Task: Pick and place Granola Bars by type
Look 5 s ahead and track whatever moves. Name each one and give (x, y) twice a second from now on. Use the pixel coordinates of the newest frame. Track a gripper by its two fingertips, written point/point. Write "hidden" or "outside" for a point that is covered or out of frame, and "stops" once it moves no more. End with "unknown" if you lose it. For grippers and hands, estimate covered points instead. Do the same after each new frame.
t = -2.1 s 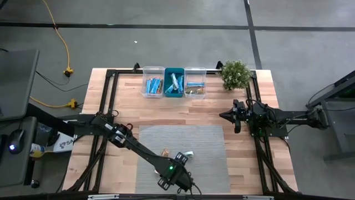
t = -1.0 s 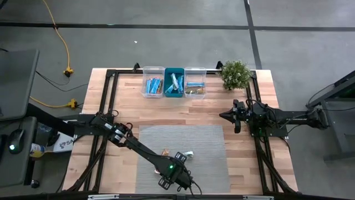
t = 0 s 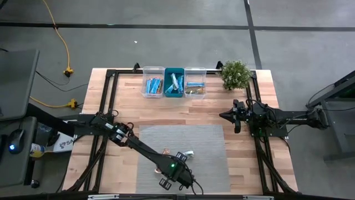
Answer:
brown-green granola bar: hidden hidden hidden (220, 109) (209, 81) (202, 71) (199, 77) (198, 81) (197, 83) (196, 85) (195, 87)
robot's left gripper: (176, 169)/(174, 172) (185, 171)/(183, 174) (206, 149)/(205, 153) (218, 100)/(218, 104) (207, 66)/(208, 70) (202, 69)/(202, 72) (198, 76)/(198, 79) (197, 81)/(197, 83) (197, 83)/(198, 85) (196, 84)/(196, 87) (195, 85)/(195, 88)

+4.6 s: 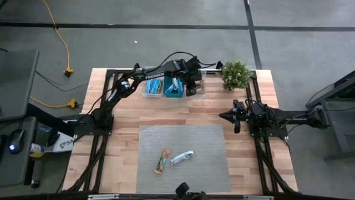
robot's left gripper: (195, 84)/(195, 87) (195, 85)/(195, 89) (196, 82)/(197, 88) (188, 82)/(189, 88) (170, 90)/(172, 99) (165, 111)/(170, 119) (147, 144)/(153, 150) (154, 157)/(160, 161) (155, 158)/(162, 163) (158, 161)/(166, 167) (157, 161)/(165, 167)

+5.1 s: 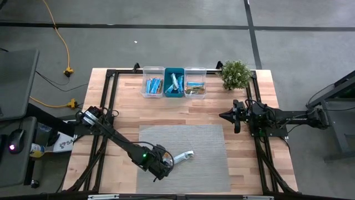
orange granola bar: (163, 161) (164, 159) (167, 159) (183, 156) (188, 133) (191, 105) (193, 78) (195, 76) (197, 80) (197, 83) (197, 85)
robot's left gripper: (157, 161)/(165, 166) (159, 161)/(163, 164) (163, 162)/(165, 164) (180, 157)/(181, 160) (202, 130)/(203, 133) (209, 95)/(209, 99) (190, 74)/(190, 77) (189, 80)/(188, 82) (196, 81)/(195, 84) (195, 81)/(195, 83) (192, 87)/(193, 90)

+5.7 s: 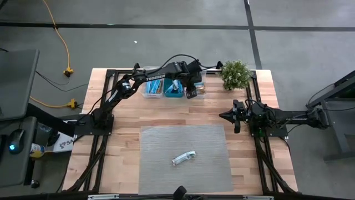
robot's left gripper: (194, 87)/(195, 90) (192, 85)/(193, 90) (192, 80)/(193, 87) (186, 96)/(185, 105) (184, 123)/(186, 133) (184, 142)/(187, 152) (184, 151)/(189, 161) (184, 155)/(188, 164) stops

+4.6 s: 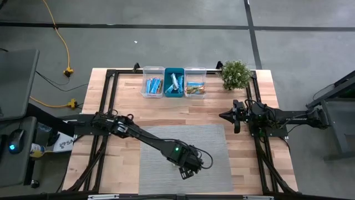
white-blue granola bar: (184, 158) (184, 158) (184, 158) (184, 158) (184, 158) (184, 158) (184, 158) (187, 158) (190, 159) (206, 146) (226, 129)
robot's left gripper: (182, 156)/(185, 166) (182, 155)/(185, 164) (183, 153)/(185, 163) (183, 150)/(185, 159) (183, 152)/(186, 161) (183, 153)/(186, 162) (184, 153)/(185, 158) (184, 154)/(185, 157) (188, 155)/(189, 158) (210, 165)/(209, 169) (239, 157)/(237, 161)

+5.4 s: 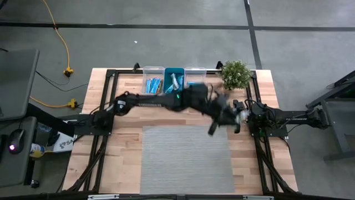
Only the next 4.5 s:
white-blue granola bar: (242, 116) (222, 56) (200, 26) (200, 44) (200, 62) (199, 71) (197, 76) (196, 80) (197, 83) (197, 83)
robot's left gripper: (243, 123)/(241, 127) (225, 56)/(225, 60) (202, 24)/(203, 27) (197, 34)/(197, 38) (204, 60)/(204, 64) (197, 72)/(196, 75) (197, 79)/(196, 82) (197, 82)/(197, 85) stops

